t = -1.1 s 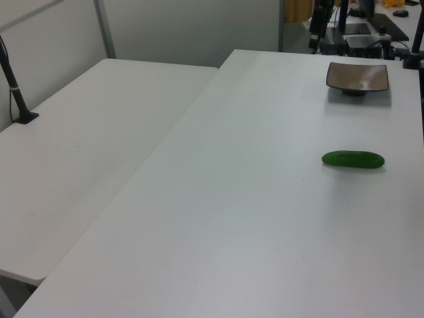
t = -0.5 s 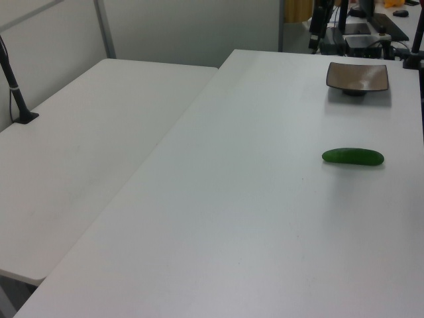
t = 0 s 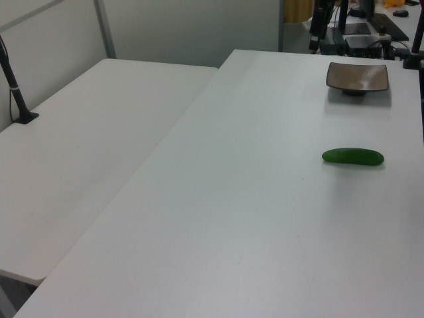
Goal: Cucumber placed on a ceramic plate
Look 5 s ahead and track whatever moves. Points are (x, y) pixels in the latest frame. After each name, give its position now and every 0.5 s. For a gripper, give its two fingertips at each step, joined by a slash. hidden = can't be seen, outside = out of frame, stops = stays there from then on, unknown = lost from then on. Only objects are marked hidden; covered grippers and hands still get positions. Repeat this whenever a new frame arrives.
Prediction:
green cucumber: (353, 156) (353, 156) (353, 155) (353, 156) (353, 156) (353, 156) (353, 155) (353, 156) (353, 157) (351, 146) (349, 110)
gripper: (321, 40)/(314, 51) (323, 51)/(317, 62) (328, 70)/(325, 82) (341, 94)/(341, 107) (356, 114)/(357, 128) (359, 132)/(360, 147) (356, 145)/(357, 161) (355, 149)/(358, 165) (356, 155)/(357, 163) (354, 149)/(354, 158) (353, 110)/(352, 117)

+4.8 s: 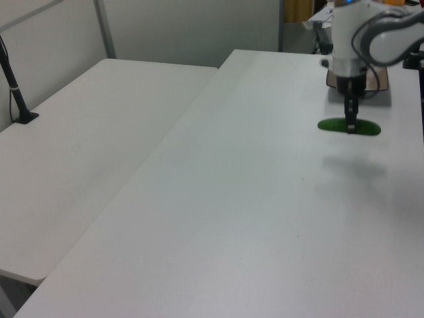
green cucumber: (349, 127) (349, 85) (353, 64) (352, 51) (351, 56) (353, 70) (352, 78) stops
gripper: (353, 127)/(352, 135) (353, 85)/(352, 91) (355, 65)/(356, 71) (354, 46)/(355, 51) (353, 53)/(353, 60) (354, 72)/(355, 78) (355, 70)/(355, 80) (355, 47)/(354, 60) (354, 18)/(347, 29) (348, 18)/(337, 27) (333, 35)/(324, 46)

